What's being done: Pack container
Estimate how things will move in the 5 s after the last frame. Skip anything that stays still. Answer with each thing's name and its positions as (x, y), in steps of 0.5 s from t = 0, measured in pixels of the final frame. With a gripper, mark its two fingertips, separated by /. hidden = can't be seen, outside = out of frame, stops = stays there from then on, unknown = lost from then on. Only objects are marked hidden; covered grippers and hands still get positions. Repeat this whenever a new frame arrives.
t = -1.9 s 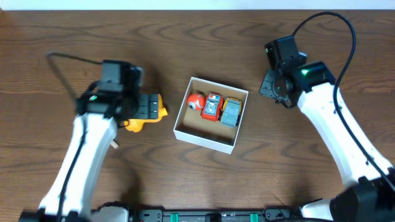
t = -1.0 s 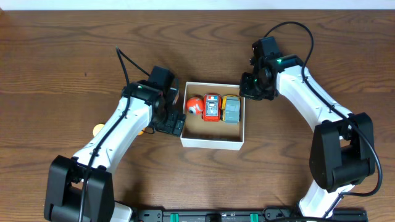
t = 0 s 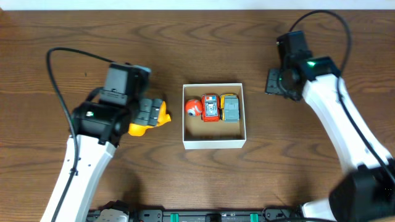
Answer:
yellow rattle drum with wooden handle: hidden hidden (104, 134) (104, 134) (104, 134) (104, 134) (104, 134) (97, 117) (143, 74) (192, 101) (221, 129)
robot's left gripper: (118, 100)/(152, 107) (65, 119)/(99, 108) (87, 136)/(112, 117) (103, 152)/(123, 130) (103, 154)/(122, 133) (104, 154)/(119, 137) (110, 147)/(113, 144) (106, 138)/(108, 136) (144, 93)/(147, 93) (207, 112)/(209, 114) (203, 123)/(212, 134)
robot's right gripper: (271, 85)/(287, 87) (279, 90)/(299, 94) (278, 90)/(301, 93) (278, 91)/(301, 94) (279, 93)/(302, 96) (279, 93)/(302, 96) (279, 93)/(302, 96) (285, 89)/(308, 93) (300, 87)/(323, 94) stops

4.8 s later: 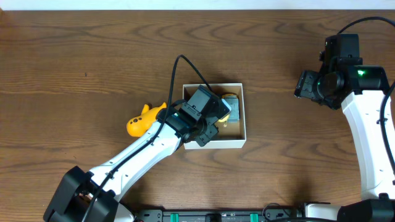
yellow rattle drum with wooden handle: (222, 117) (220, 133) stops
orange-yellow toy airplane: (148, 120) (148, 120) (148, 120) (148, 120) (147, 121) (153, 116) (182, 102) (209, 122) (213, 128) (211, 128) (209, 128)
robot's left gripper: (208, 125)/(210, 127) (199, 116)/(214, 133) (129, 93)/(161, 103) (131, 113)/(156, 126) (136, 122)/(157, 133) (142, 120)/(146, 122) (178, 102)/(182, 106) (207, 125)/(212, 133) (205, 122)/(213, 138) (200, 112)/(213, 137) (200, 108)/(215, 136)

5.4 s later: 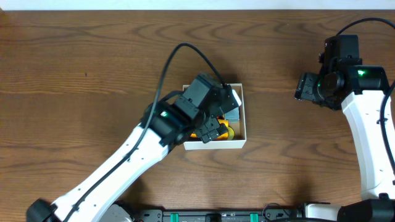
robot's left gripper: (203, 94)/(220, 123) (189, 99)/(211, 123) (177, 99)/(203, 116) (108, 75)/(140, 71) (91, 80)/(124, 73) (84, 109)/(120, 100) (83, 134)/(120, 126) (81, 138)/(118, 129) stops
robot's right gripper: (300, 91)/(323, 98) (300, 91)/(323, 98) (300, 91)/(323, 97) (288, 56)/(322, 60) (288, 52)/(324, 54) (299, 88)/(338, 90) (290, 129)/(324, 133) (290, 129)/(324, 133) (292, 129)/(326, 134) (296, 135)/(331, 139) (285, 124)/(319, 123)

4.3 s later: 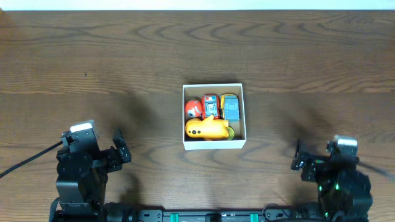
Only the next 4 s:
robot's left gripper: (81, 139)/(118, 130) (81, 138)/(118, 130) (81, 138)/(118, 130) (81, 138)/(118, 130) (81, 140)/(118, 131) (85, 151)/(120, 142) (90, 124)/(123, 117) (111, 125)/(143, 125) (113, 125)/(144, 126)
robot's right gripper: (299, 139)/(335, 144) (293, 121)/(327, 123) (283, 124)/(317, 122) stops

